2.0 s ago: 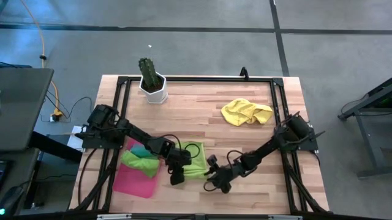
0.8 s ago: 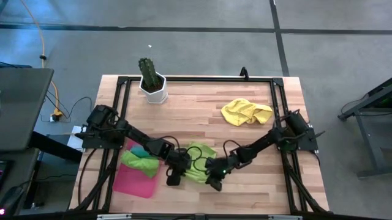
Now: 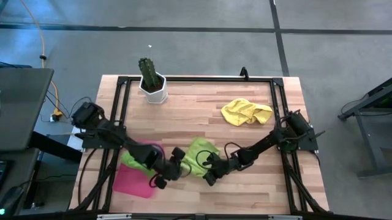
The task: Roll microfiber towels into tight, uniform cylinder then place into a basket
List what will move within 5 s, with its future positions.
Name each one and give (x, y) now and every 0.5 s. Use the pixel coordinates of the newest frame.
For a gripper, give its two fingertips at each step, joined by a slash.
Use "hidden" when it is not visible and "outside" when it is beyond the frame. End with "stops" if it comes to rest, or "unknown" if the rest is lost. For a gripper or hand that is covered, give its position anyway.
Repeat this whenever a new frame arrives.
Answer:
light green microfiber towel: (200, 158) (198, 159) (197, 160) (193, 162) (194, 162) (194, 161) (193, 161) (195, 162) (198, 160) (201, 158) (203, 156)
robot's left gripper: (183, 169)/(180, 174) (184, 161)/(182, 166) (182, 171)/(181, 172) (177, 177)/(177, 177) (180, 174)/(180, 174) (179, 175)/(179, 175) (179, 175)/(179, 175) (181, 172)/(181, 174) (183, 163)/(182, 168) (183, 167)/(180, 172) (186, 162)/(184, 166)
robot's right gripper: (205, 178)/(205, 178) (205, 177)/(205, 177) (205, 177)/(205, 177) (206, 182)/(205, 178) (209, 186)/(205, 179) (206, 176)/(204, 168) (204, 173)/(203, 170) (206, 181)/(206, 180) (206, 180)/(206, 179) stops

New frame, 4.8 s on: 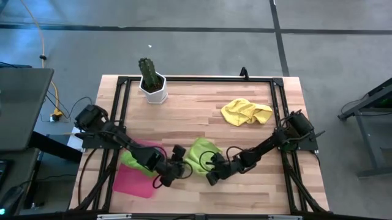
light green microfiber towel: (202, 156) (205, 155) (209, 153) (212, 151) (211, 155) (202, 169) (202, 169) (202, 165) stops
robot's left gripper: (186, 164)/(184, 169) (187, 161)/(185, 166) (192, 162)/(190, 167) (198, 154)/(196, 158) (198, 157)/(197, 160) (183, 183)/(183, 183) (188, 176)/(188, 176) (190, 174)/(191, 175) stops
robot's right gripper: (207, 176)/(207, 176) (206, 174)/(206, 174) (214, 170)/(214, 170) (213, 170)/(213, 170) (212, 171)/(212, 171) (211, 178)/(212, 174) (211, 185)/(209, 179) (211, 183)/(210, 177) (211, 182)/(210, 174) (211, 178)/(210, 168) (210, 178)/(210, 171)

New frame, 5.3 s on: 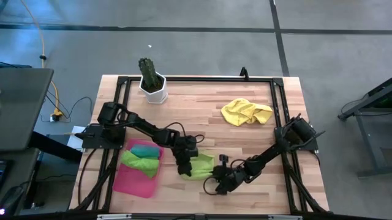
light green microfiber towel: (199, 166) (199, 172) (204, 168) (208, 165) (211, 164) (209, 166) (208, 169) (208, 168) (208, 166) stops
robot's left gripper: (191, 173)/(192, 174) (198, 163)/(197, 168) (199, 162)/(196, 166) (198, 166)/(196, 171) (200, 166)/(197, 172) (198, 173)/(198, 176) (194, 179)/(195, 179) (194, 176)/(194, 176) (196, 171)/(197, 171) stops
robot's right gripper: (211, 176)/(211, 175) (213, 183)/(213, 183) (213, 180)/(213, 180) (221, 175)/(221, 175) (221, 175)/(221, 174) (220, 175)/(220, 175) (218, 178)/(219, 174) (221, 179)/(219, 171) (220, 186)/(218, 178) (220, 175)/(219, 167) (220, 175)/(219, 167)

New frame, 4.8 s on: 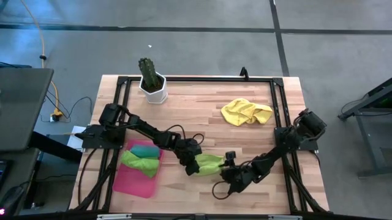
light green microfiber towel: (208, 164) (208, 164) (209, 166) (209, 167) (208, 168) (209, 169) (210, 170) (210, 172) stops
robot's left gripper: (198, 169)/(198, 170) (198, 169)/(199, 169) (202, 163)/(202, 167) (204, 155)/(202, 161) (203, 166)/(200, 171) (200, 172)/(197, 177) (200, 173)/(199, 176) (197, 179)/(197, 180) stops
robot's right gripper: (219, 174)/(219, 166) (220, 174)/(220, 170) (222, 176)/(222, 176) (223, 178)/(223, 178) (222, 179)/(222, 179) (222, 179)/(222, 179) (221, 179)/(221, 179) (222, 181)/(221, 176) stops

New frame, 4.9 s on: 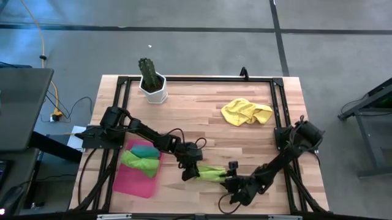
robot's left gripper: (197, 177)/(197, 178) (196, 176)/(196, 179) (202, 168)/(199, 173) (201, 169)/(199, 175) (201, 174)/(198, 180) (199, 180)/(198, 183) (195, 183)/(195, 184) (194, 182)/(194, 183) (195, 181)/(195, 182) (195, 182)/(195, 182) (196, 178)/(196, 182)
robot's right gripper: (220, 183)/(220, 177) (220, 182)/(220, 178) (221, 183)/(221, 183) (220, 184)/(220, 184) (218, 184)/(218, 184) (218, 185)/(218, 184) (218, 192)/(216, 184) (221, 184)/(221, 176) (220, 186)/(220, 178) (218, 183)/(218, 177) (219, 185)/(219, 184)

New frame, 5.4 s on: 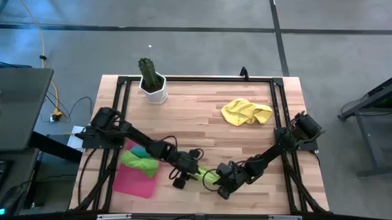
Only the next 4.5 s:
robot's left gripper: (200, 175)/(197, 180) (201, 172)/(199, 177) (200, 171)/(198, 176) (195, 181)/(194, 183) (193, 182)/(193, 182) (193, 181)/(194, 182) (193, 182)/(194, 182) (194, 181)/(195, 182) (193, 174)/(192, 178) (196, 173)/(194, 177)
robot's right gripper: (219, 183)/(219, 183) (219, 183)/(219, 182) (217, 183)/(217, 182) (217, 183)/(218, 181) (214, 189)/(213, 183) (210, 189)/(209, 183) (208, 179)/(207, 173) (208, 175)/(207, 170) (209, 178)/(209, 177) (212, 177)/(212, 177)

